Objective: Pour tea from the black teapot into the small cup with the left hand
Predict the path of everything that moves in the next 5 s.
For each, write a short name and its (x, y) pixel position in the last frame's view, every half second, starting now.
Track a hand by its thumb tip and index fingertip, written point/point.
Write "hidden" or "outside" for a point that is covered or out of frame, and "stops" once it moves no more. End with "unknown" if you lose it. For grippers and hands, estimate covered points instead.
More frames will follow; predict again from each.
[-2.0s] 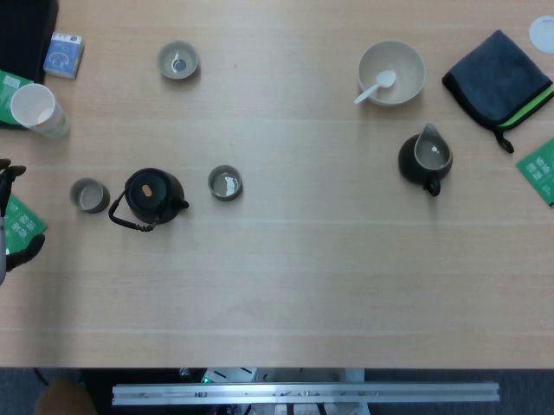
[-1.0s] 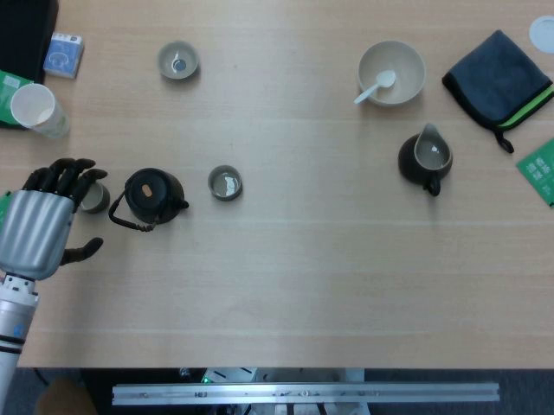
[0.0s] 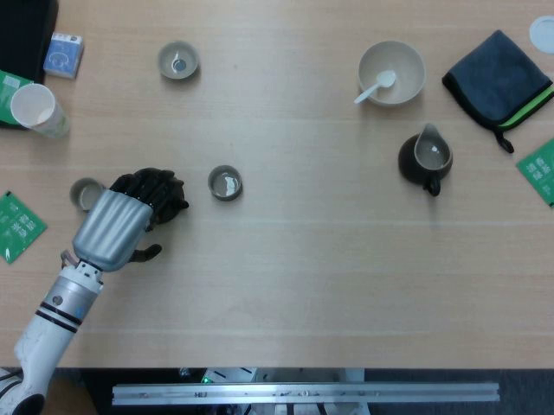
left robot hand: (160, 247)/(182, 182) (155, 235)/(179, 171) (149, 220)/(174, 157) (154, 207)/(175, 148) (163, 199)/(180, 145) (171, 197)/(178, 154) (199, 194)/(186, 143) (207, 183)/(183, 144) (203, 182)/(175, 148) (203, 186)/(172, 152) (202, 195)/(170, 160)

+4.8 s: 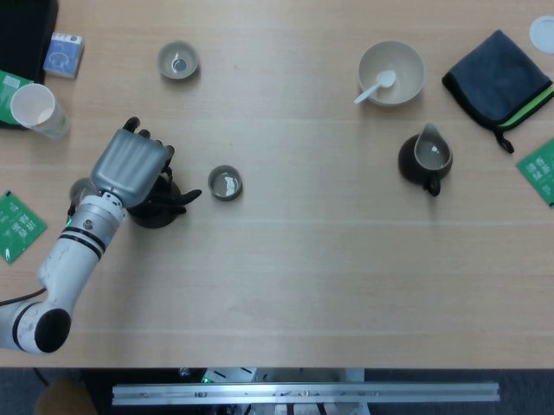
black teapot: (153, 198) (155, 199) (157, 201) (160, 204) (160, 205) (160, 206) (159, 207) (159, 209) stops
left robot hand: (201, 192)/(170, 156) (204, 201)/(171, 165) (209, 207)/(174, 173) (210, 215)/(177, 178) (207, 214)/(175, 177) (203, 213)/(172, 176) (203, 218)/(174, 179) (193, 222)/(176, 182) (208, 214)/(179, 181) (211, 220)/(181, 188) (211, 224)/(182, 190)

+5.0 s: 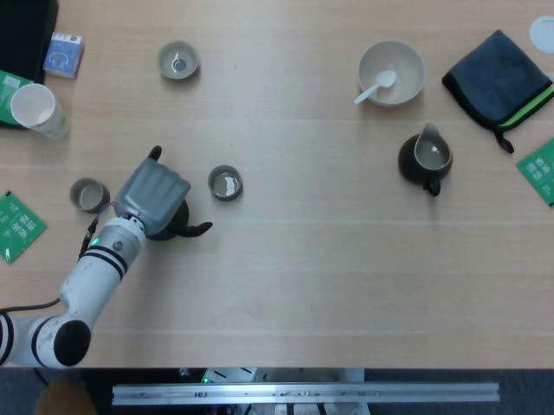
black teapot: (162, 213) (163, 214) (163, 214) (160, 202) (151, 185) (142, 177) (135, 171) (137, 167) (147, 162) (155, 157) (156, 157)
left robot hand: (211, 224)/(182, 190) (214, 225)/(183, 191) (215, 226)/(184, 193) (211, 217)/(180, 183) (203, 192)/(165, 163) (194, 176)/(151, 150) (183, 161)/(141, 140) (170, 138)/(140, 137) (178, 133)/(150, 132) (188, 130)/(160, 128) (190, 135)/(164, 129)

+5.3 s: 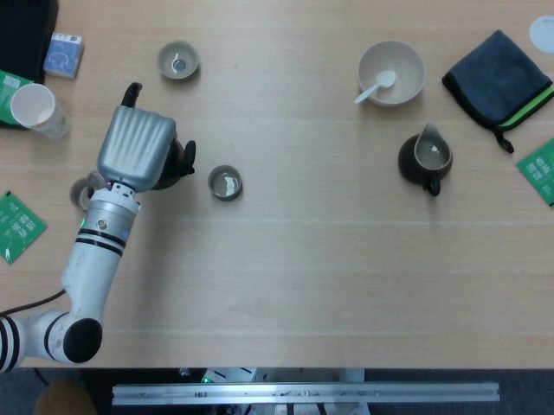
black teapot: (158, 161) (165, 162) (172, 160) (175, 158) (179, 155) (181, 154) (181, 152) (181, 149) (179, 145) (177, 142) (174, 139)
left robot hand: (192, 142)/(168, 135) (196, 145)/(177, 138) (203, 146)/(188, 141) (208, 147)/(197, 142) (216, 149)/(206, 145) (222, 153)/(212, 148) (224, 156)/(215, 151) (224, 157)/(216, 151) (222, 157)/(216, 151) (220, 156)/(216, 150) (217, 156)/(214, 150)

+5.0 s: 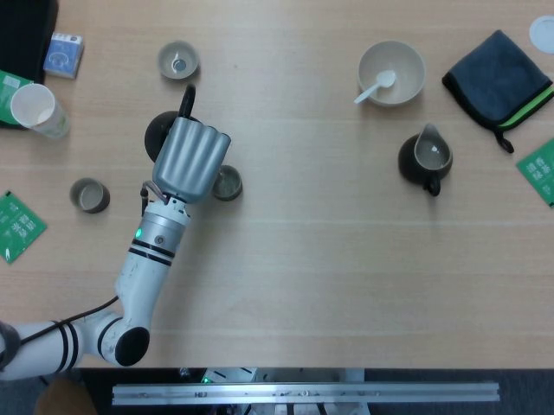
black teapot: (174, 139) (179, 150) (184, 155) (167, 156) (156, 159) (154, 166) (154, 170) (157, 171) stops
left robot hand: (217, 156)/(214, 150) (222, 152)/(212, 149) (214, 145)/(207, 140) (191, 139)/(184, 133) (176, 139)/(168, 134) (174, 146)/(165, 141) (174, 152)/(165, 146) (184, 153)/(168, 142) (180, 155)/(169, 136) (128, 158)/(128, 127) (58, 183)/(56, 148)

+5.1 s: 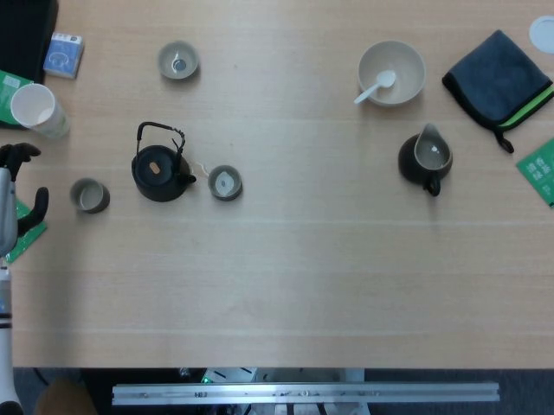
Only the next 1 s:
left robot hand: (43, 188)/(40, 153) (37, 206)/(35, 170) (54, 216)/(57, 182)

